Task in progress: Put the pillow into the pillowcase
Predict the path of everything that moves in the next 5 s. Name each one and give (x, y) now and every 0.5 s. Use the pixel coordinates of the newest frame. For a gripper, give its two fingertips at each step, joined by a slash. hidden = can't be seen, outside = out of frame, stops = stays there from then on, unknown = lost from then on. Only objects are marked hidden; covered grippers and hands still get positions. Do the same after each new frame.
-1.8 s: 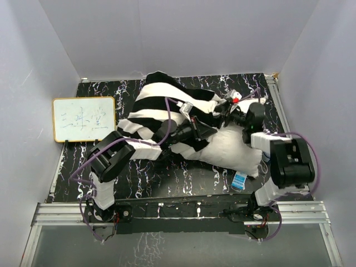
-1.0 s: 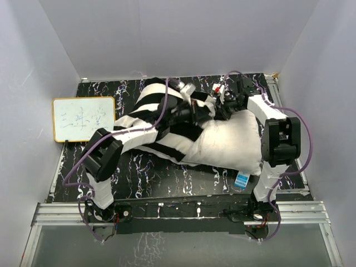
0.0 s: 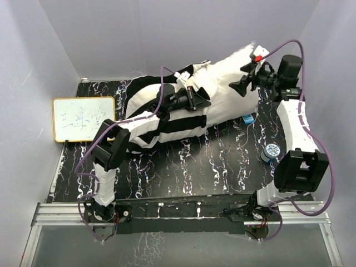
white pillow: (209, 99) (214, 101) (207, 109) (211, 132) (225, 113) (232, 105) (234, 103) (234, 103) (231, 93) (222, 105) (211, 109)
black-and-white striped pillowcase: (165, 114) (170, 116) (166, 118) (172, 143) (175, 115) (184, 105) (182, 103) (181, 102) (181, 87) (172, 99) (163, 107)
robot's left gripper: (211, 104)/(211, 104) (213, 127)/(213, 127) (218, 109)/(219, 110) (214, 97)/(215, 97) (213, 73)/(213, 73) (190, 100)/(201, 99) (194, 148)/(208, 145) (204, 136)/(213, 130) (220, 100)/(221, 99) (203, 141)/(204, 141) (208, 122)/(209, 122)
robot's right gripper: (228, 84)/(239, 68) (225, 95)/(232, 75) (211, 109)/(211, 107) (212, 102)/(214, 100) (226, 102)/(233, 80) (228, 135)/(229, 115) (226, 125)/(228, 113) (225, 120)/(226, 118) (213, 87)/(215, 86) (195, 124)/(196, 123) (192, 105)/(193, 104)

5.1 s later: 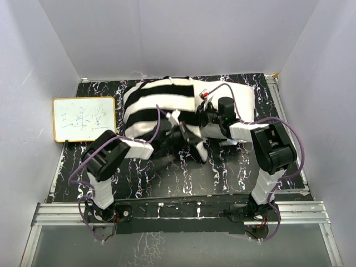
white pillow: (209, 109) (206, 109) (206, 112) (197, 126) (196, 127) (195, 127) (193, 124) (182, 126) (175, 128) (172, 126) (164, 124)
black-and-white striped pillowcase: (161, 109) (159, 110) (159, 115) (154, 121) (153, 122) (153, 119) (158, 99) (165, 91) (169, 86) stops
robot's left gripper: (203, 139)/(203, 139) (188, 152)/(195, 148) (173, 107)/(185, 104) (175, 93)/(193, 96) (183, 102)/(184, 102) (188, 95)/(189, 96) (199, 78)/(201, 79) (182, 89)/(199, 98) (194, 142)/(198, 166) (188, 148)/(188, 150) (170, 143)/(171, 145)
robot's right gripper: (188, 119)/(189, 117) (211, 120)/(213, 104) (218, 105)/(222, 99) (206, 130)/(207, 128) (212, 110)/(216, 91) (208, 116)/(208, 115) (202, 115)/(204, 113) (205, 133)/(207, 119) (219, 126)/(223, 111) (202, 119)/(207, 106) (196, 123)/(196, 121)

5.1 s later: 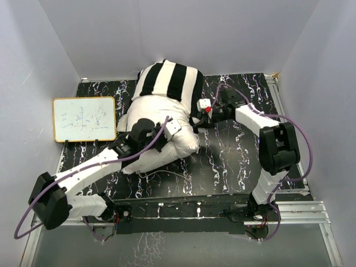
white pillow: (162, 124) (174, 118) (184, 115) (187, 116) (168, 136) (165, 132) (165, 132) (164, 136) (164, 146) (171, 139) (166, 142)
black-and-white striped pillowcase: (169, 85) (197, 88) (223, 93) (198, 62) (168, 79) (162, 83) (162, 83) (181, 102) (218, 138) (222, 118) (220, 119)
robot's left gripper: (170, 135)/(171, 137) (168, 126)/(169, 127) (178, 126)/(179, 127) (178, 98)/(180, 99) (154, 143)/(155, 142) (150, 141)/(151, 141) (152, 140)/(153, 140) (145, 131)/(147, 131) (143, 126)/(145, 125) (122, 134)/(141, 128) (140, 169)/(153, 161)
robot's right gripper: (192, 128)/(192, 126) (207, 136)/(207, 134) (196, 139)/(196, 137) (172, 78)/(172, 76) (147, 135)/(146, 127) (190, 109)/(194, 88) (187, 107)/(190, 99) (145, 135)/(144, 133) (160, 122)/(160, 121) (170, 99)/(170, 98) (166, 99)/(166, 98)

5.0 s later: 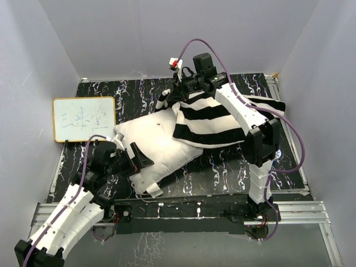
white pillow: (166, 142) (172, 132) (166, 125) (163, 122) (157, 118) (149, 113) (150, 111) (154, 112) (171, 126) (176, 130) (177, 133)
black-and-white striped pillowcase: (220, 120) (220, 114) (180, 90) (170, 83) (171, 81) (171, 77) (178, 77) (188, 80) (214, 103) (221, 108) (221, 111)
robot's left gripper: (140, 170)/(153, 161) (156, 153)/(158, 152) (174, 137)/(175, 137) (171, 136)/(172, 136) (159, 122)/(159, 121) (149, 107)/(148, 106) (147, 106)/(146, 104) (141, 97)/(141, 96) (149, 125)/(149, 124) (151, 130)/(152, 129) (152, 132)/(153, 131)
robot's right gripper: (166, 99)/(166, 98) (163, 104)/(163, 103) (151, 108)/(152, 106) (200, 103)/(207, 85) (194, 124)/(203, 114) (184, 102)/(192, 95) (181, 94)/(182, 93) (184, 89)/(184, 88) (185, 102)/(186, 99) (195, 100)/(203, 89) (193, 102)/(200, 93)

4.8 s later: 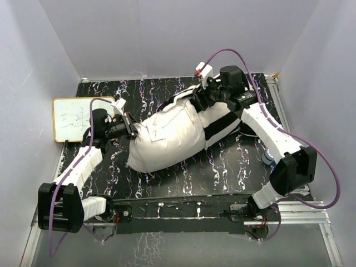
robot's left gripper: (152, 131)/(153, 130) (152, 133)/(153, 132) (152, 134)/(153, 133) (153, 133)/(153, 133) (153, 133)/(153, 132) (153, 133)/(153, 132) (141, 126)/(147, 124) (147, 128)/(160, 136) (153, 130)/(155, 131) stops
robot's right gripper: (193, 102)/(201, 93) (192, 101)/(197, 93) (188, 106)/(189, 105) (174, 108)/(174, 107) (194, 109)/(202, 98) (188, 109)/(188, 108) (188, 107)/(188, 106) (186, 112)/(188, 109) (194, 110)/(197, 106) (185, 113)/(185, 112) (182, 108)/(184, 106)

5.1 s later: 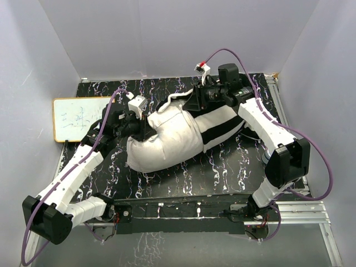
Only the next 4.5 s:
white pillow: (176, 135) (172, 135) (176, 136) (176, 136) (176, 134) (175, 133) (172, 130) (170, 125) (166, 119) (163, 117)
black-and-white striped pillowcase: (221, 115) (219, 113) (228, 111) (226, 112) (222, 112) (217, 108) (212, 98) (210, 85) (194, 75) (185, 75)
robot's left gripper: (155, 131)/(157, 132) (155, 132)/(157, 133) (158, 131)/(160, 131) (158, 131)/(160, 131) (158, 131)/(160, 131) (158, 131)/(160, 132) (162, 126)/(164, 126) (161, 120)/(163, 120) (150, 115)/(152, 115) (126, 116)/(136, 110)
robot's right gripper: (182, 108)/(184, 106) (166, 108)/(166, 108) (160, 118)/(161, 113) (183, 103)/(191, 83) (175, 99)/(178, 92) (169, 94)/(170, 93) (137, 94)/(138, 93) (140, 106)/(146, 95) (178, 102)/(186, 79) (195, 121)/(209, 110)

